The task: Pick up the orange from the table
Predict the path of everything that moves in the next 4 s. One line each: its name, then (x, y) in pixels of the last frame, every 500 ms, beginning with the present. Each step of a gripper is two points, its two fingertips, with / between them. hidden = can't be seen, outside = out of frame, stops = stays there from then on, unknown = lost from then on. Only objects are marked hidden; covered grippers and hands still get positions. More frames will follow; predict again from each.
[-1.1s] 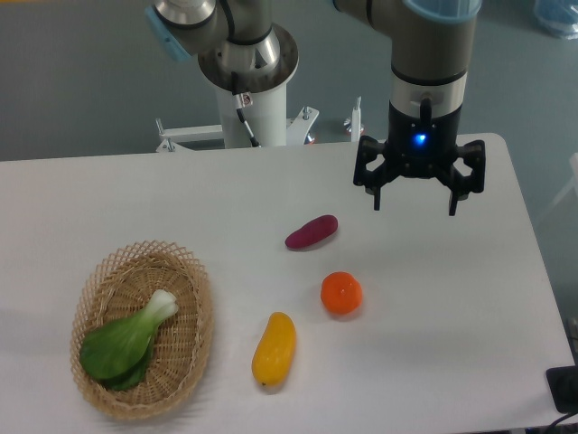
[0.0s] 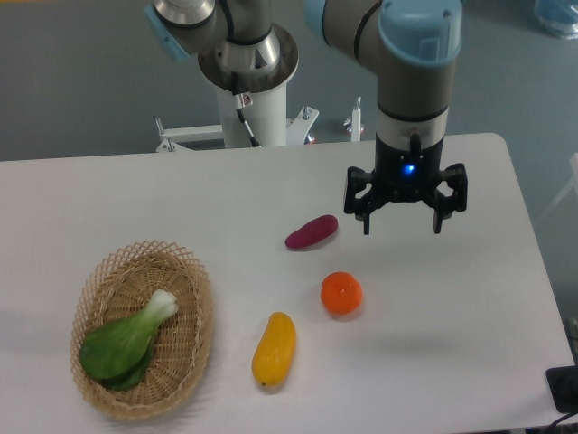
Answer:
orange: (341, 293) (341, 293) (341, 293) (341, 293) (341, 293) (341, 293) (343, 294) (359, 289) (388, 266)
gripper: (433, 227)/(368, 228) (396, 259)/(338, 256) (369, 282)/(319, 274) (364, 290)/(316, 283) (362, 296)/(315, 289) (362, 296)/(316, 289) (357, 295)/(324, 291) (375, 297)/(342, 293) (418, 259)/(379, 249)

